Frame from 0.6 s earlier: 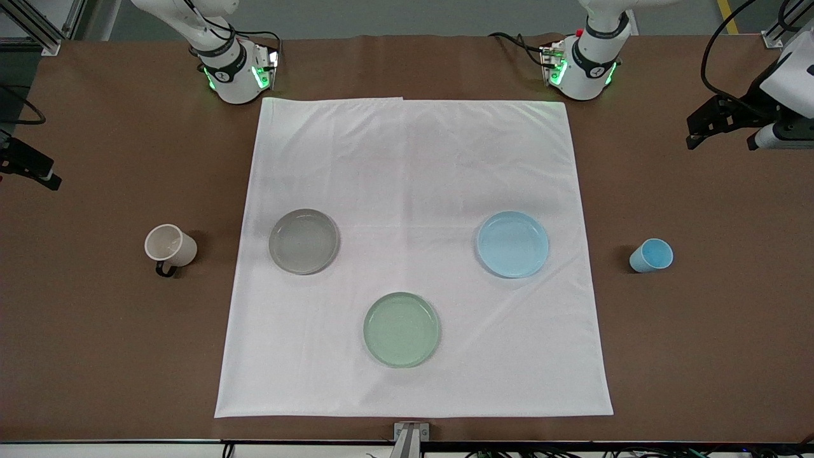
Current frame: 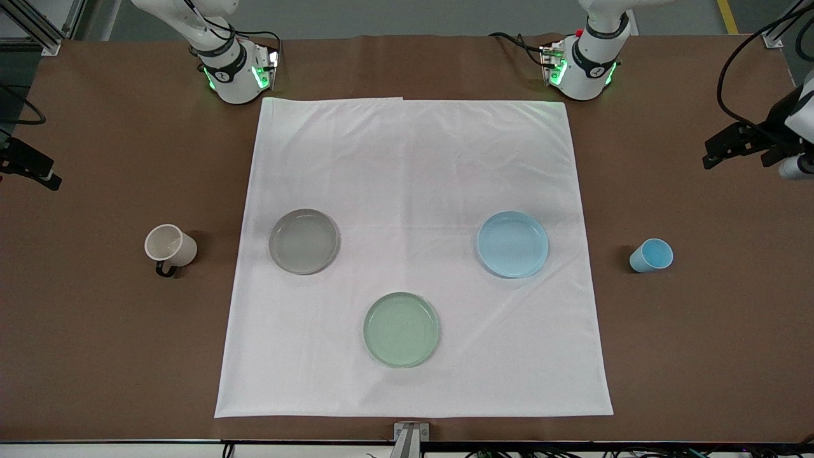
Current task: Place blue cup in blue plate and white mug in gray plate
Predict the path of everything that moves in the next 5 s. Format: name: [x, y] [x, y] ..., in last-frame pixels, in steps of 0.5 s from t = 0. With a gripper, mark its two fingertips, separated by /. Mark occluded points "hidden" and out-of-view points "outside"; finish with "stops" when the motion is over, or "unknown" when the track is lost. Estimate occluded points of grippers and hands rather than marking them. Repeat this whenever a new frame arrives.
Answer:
blue cup: [651, 256] [651, 256] [651, 256] [651, 256] [648, 255] [615, 252] [562, 244] [519, 237] stops
white mug with black handle: [170, 247] [170, 247] [170, 247] [170, 247] [170, 247] [170, 247] [170, 247] [170, 244] [202, 231] [278, 211] [301, 220]
robot's left gripper: [706, 164]/[760, 162] [690, 223]/[737, 219] [684, 250]/[720, 244] [665, 252]/[691, 249] [657, 254]/[664, 253] [636, 253]/[638, 253] [569, 243]/[570, 243] [526, 235]/[529, 234] [521, 252]/[546, 241] [589, 273]/[624, 257] [649, 239]/[698, 227]
robot's right gripper: [2, 184]/[58, 186] [26, 200]/[78, 202] [85, 250]/[127, 251] [137, 279]/[172, 280] [145, 273]/[178, 274] [156, 273]/[172, 273] [156, 273]/[167, 273] [160, 272]/[167, 273] [175, 258]/[182, 257] [269, 239]/[277, 239] [294, 253]/[302, 253]

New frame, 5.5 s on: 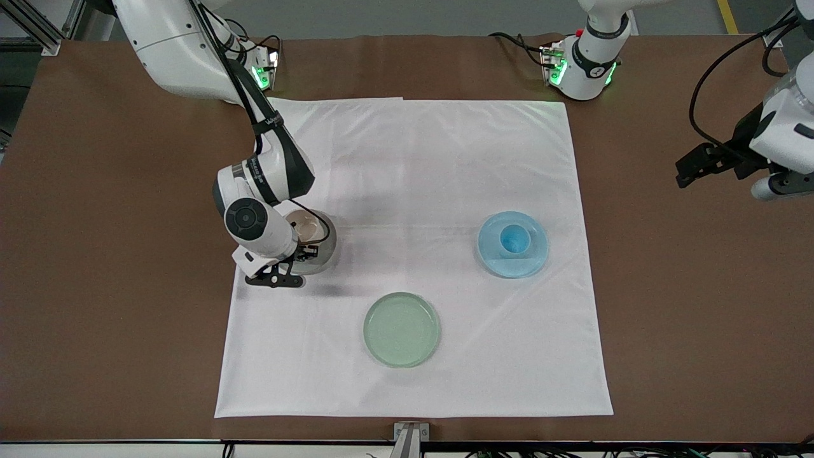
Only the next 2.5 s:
robot's left gripper: [681, 183]/[735, 175] [680, 142]/[734, 136] [677, 132]/[731, 128] [676, 131]/[730, 130] [679, 132]/[734, 131] [675, 139]/[728, 139]
robot's right gripper: [295, 257]/[302, 257] [290, 256]/[306, 257] [225, 212]/[266, 216] [112, 187]/[154, 186] [61, 193]/[110, 190] [19, 185]/[75, 182]

